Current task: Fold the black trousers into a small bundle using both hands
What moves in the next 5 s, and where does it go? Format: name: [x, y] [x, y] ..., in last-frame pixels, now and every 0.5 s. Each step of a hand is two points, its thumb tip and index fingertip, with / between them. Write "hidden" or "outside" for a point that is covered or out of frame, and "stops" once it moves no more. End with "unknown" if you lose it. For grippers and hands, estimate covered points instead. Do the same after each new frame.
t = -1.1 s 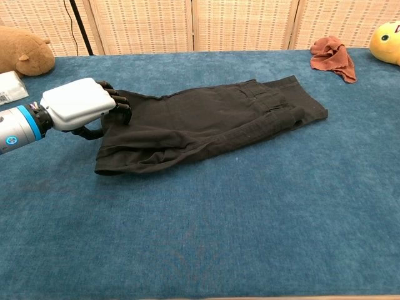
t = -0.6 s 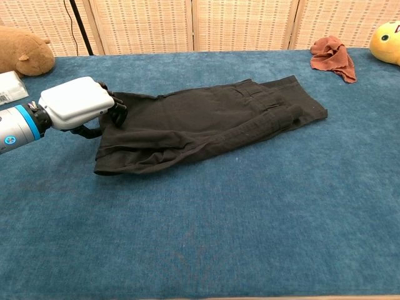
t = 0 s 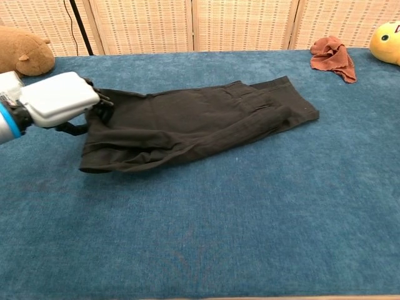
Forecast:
black trousers: [186, 124] [131, 131] [94, 145] [76, 151] [99, 132] [125, 118] [151, 114] [146, 133] stops
left robot hand: [101, 125]/[104, 122] [38, 125]/[44, 121] [0, 137]/[3, 133] outside [30, 63]/[43, 56] [92, 58]/[103, 51] [158, 66]/[169, 56] [173, 58]/[202, 12] [117, 81]/[145, 35] [72, 129]/[100, 108] [84, 147]/[114, 124]

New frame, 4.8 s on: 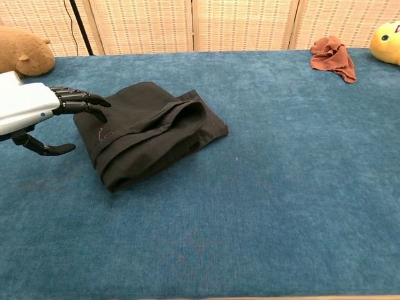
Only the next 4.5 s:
black trousers: [146, 133] [148, 133] [148, 133] [149, 133] [150, 132] [137, 128] [76, 144] [21, 171] [16, 175] [14, 178]
left robot hand: [75, 147]/[106, 122] [97, 148]/[126, 127] [102, 151]/[134, 121] [108, 152]/[141, 118] [115, 145]/[140, 120] [104, 131]/[117, 122] [82, 126]/[97, 116] outside outside outside

